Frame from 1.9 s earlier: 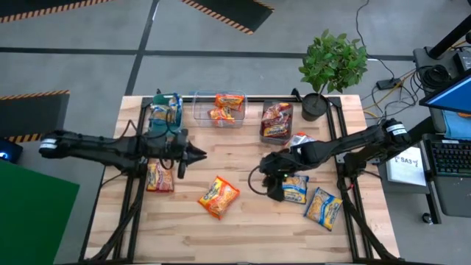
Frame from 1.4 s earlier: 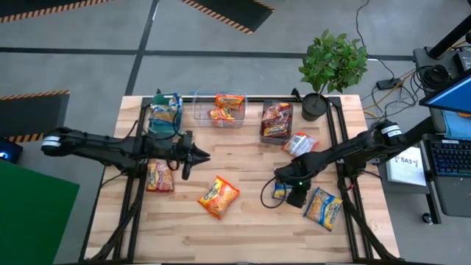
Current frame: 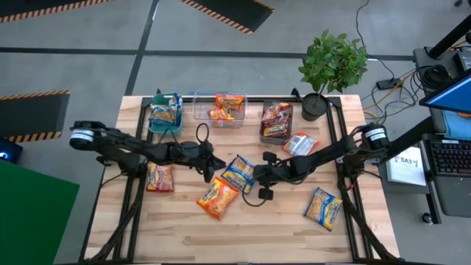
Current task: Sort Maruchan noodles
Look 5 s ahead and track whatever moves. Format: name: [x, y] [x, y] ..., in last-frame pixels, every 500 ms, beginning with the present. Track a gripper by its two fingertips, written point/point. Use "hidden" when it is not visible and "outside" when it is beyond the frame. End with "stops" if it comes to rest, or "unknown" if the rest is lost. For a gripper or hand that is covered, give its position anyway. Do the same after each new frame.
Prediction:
blue noodle packet: [240, 174] [238, 172] [238, 173] [238, 174] [238, 176] [236, 169] [209, 145] [172, 116] [170, 112] stops
robot's left gripper: [225, 164]/[226, 166] [228, 163]/[230, 166] [232, 158]/[237, 166] [233, 164]/[237, 171] [235, 168]/[235, 169] [236, 163]/[236, 163] [218, 140]/[218, 141] [173, 105]/[173, 106] [160, 96]/[160, 97] [160, 99]/[161, 99] [168, 104]/[168, 104]
robot's right gripper: [254, 178]/[254, 176] [252, 179]/[253, 177] [251, 179]/[252, 176] [249, 179]/[250, 177] [250, 178]/[250, 176] [250, 168]/[250, 166] [252, 163]/[252, 160] [250, 162]/[251, 160] [251, 154]/[252, 152] stops

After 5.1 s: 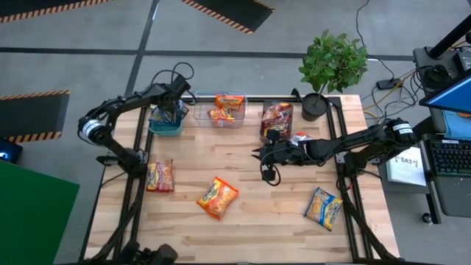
orange noodle packet: [218, 198] [218, 198] [218, 198] [218, 198] [218, 198] [218, 198] [217, 197] [214, 195] [212, 193] [211, 190] [212, 166]
robot's left gripper: [169, 104]/[170, 105] [167, 101]/[170, 104] [187, 117]/[192, 121] [212, 170]/[213, 178] [219, 195]/[218, 203] [217, 206]/[216, 214] [209, 204]/[209, 210] [208, 202]/[208, 205] [208, 199]/[209, 202] [208, 199]/[208, 202] [205, 203]/[205, 206]
robot's right gripper: [252, 155]/[252, 152] [252, 155]/[252, 152] [251, 159]/[251, 156] [251, 170]/[251, 168] [255, 193]/[256, 192] [253, 192]/[255, 191] [243, 191]/[247, 187] [225, 190]/[232, 185] [213, 195]/[219, 189] [209, 198]/[212, 192] [211, 193]/[212, 191]

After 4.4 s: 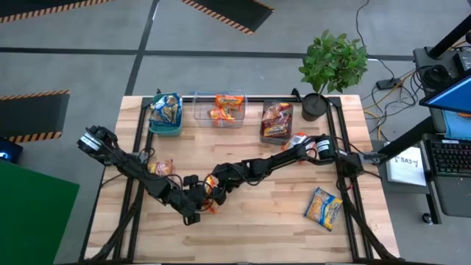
orange noodle packet: [211, 193] [212, 169] [213, 146] [213, 124] [214, 114] [214, 105] stops
robot's left gripper: [208, 199]/[208, 202] [205, 203]/[205, 206] [200, 180]/[200, 184] [191, 154]/[192, 158] stops
robot's right gripper: [209, 198]/[212, 192] [211, 194]/[212, 192] [216, 163]/[217, 161] [216, 124]/[218, 122] [210, 101]/[212, 99] [212, 103]/[214, 102] [209, 104]/[211, 103] [206, 104]/[208, 103] [200, 109]/[205, 105] [201, 127]/[204, 122] [218, 161]/[219, 157]

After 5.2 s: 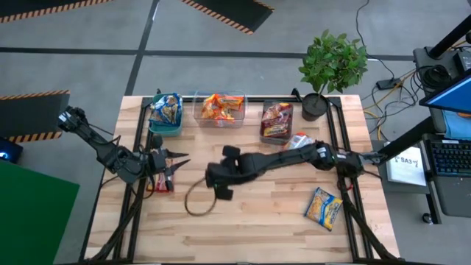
dark red noodle packet: [160, 177] hidden hidden hidden [165, 178] [179, 181] [194, 183] [221, 172] stops
robot's left gripper: [189, 155]/[190, 159] [191, 165]/[191, 167] [172, 175]/[174, 176] [166, 171]/[168, 172] [198, 175]/[200, 176] [213, 185]/[213, 188] [186, 183]/[186, 184] [219, 165]/[219, 167] [226, 172]/[226, 174] [212, 174]/[212, 176] [212, 179]/[212, 181]
robot's right gripper: [220, 173]/[220, 169] [229, 181]/[229, 178] [243, 177]/[243, 175] [251, 174]/[251, 171] [256, 172]/[257, 169] [256, 171]/[256, 169] [256, 172]/[256, 169] [254, 163]/[255, 160] [256, 155]/[256, 154] [252, 161]/[254, 159] [233, 166]/[241, 157]

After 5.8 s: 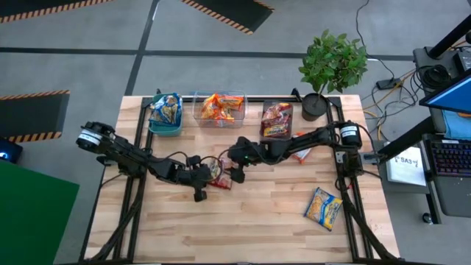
dark red noodle packet: [221, 172] [222, 172] [221, 172] [220, 172] [222, 171] [238, 154] [268, 120] [274, 119] [274, 121] stops
robot's left gripper: [210, 179]/[211, 180] [211, 178]/[211, 180] [212, 178]/[212, 179] [213, 178]/[214, 180] [213, 179]/[214, 181] [214, 171]/[214, 173] [208, 152]/[208, 154] [205, 143]/[206, 145] stops
robot's right gripper: [225, 169]/[228, 155] [227, 167]/[230, 154] [226, 170]/[229, 158] [224, 173]/[225, 165] [224, 172]/[225, 171] [237, 152]/[238, 150] [273, 118]/[274, 117] [279, 117]/[280, 116] [276, 118]/[277, 117] [275, 119]/[275, 118] [273, 120]/[277, 114]

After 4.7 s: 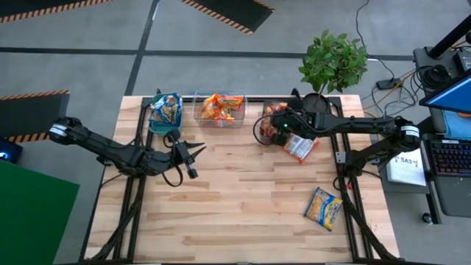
orange and white noodle packet: [300, 146] [300, 146] [300, 146] [300, 146] [300, 146] [300, 147] [301, 149] [282, 162] [275, 166] [267, 163] [260, 162]
robot's left gripper: [205, 143]/[205, 145] [205, 144]/[205, 146] [205, 144]/[205, 146] [205, 144]/[205, 146] [205, 144]/[206, 146] [206, 160]/[206, 162] [205, 164]/[205, 166] [205, 164]/[205, 166] [209, 167]/[209, 169] stops
robot's right gripper: [274, 119]/[276, 115] [273, 120]/[276, 116] [274, 123]/[274, 123] [276, 125]/[276, 125] [276, 143]/[276, 143] [304, 150]/[304, 150] [301, 149]/[301, 149] [264, 165]/[264, 165] [279, 165]/[279, 165] [286, 169]/[286, 169] [254, 169]/[254, 169]

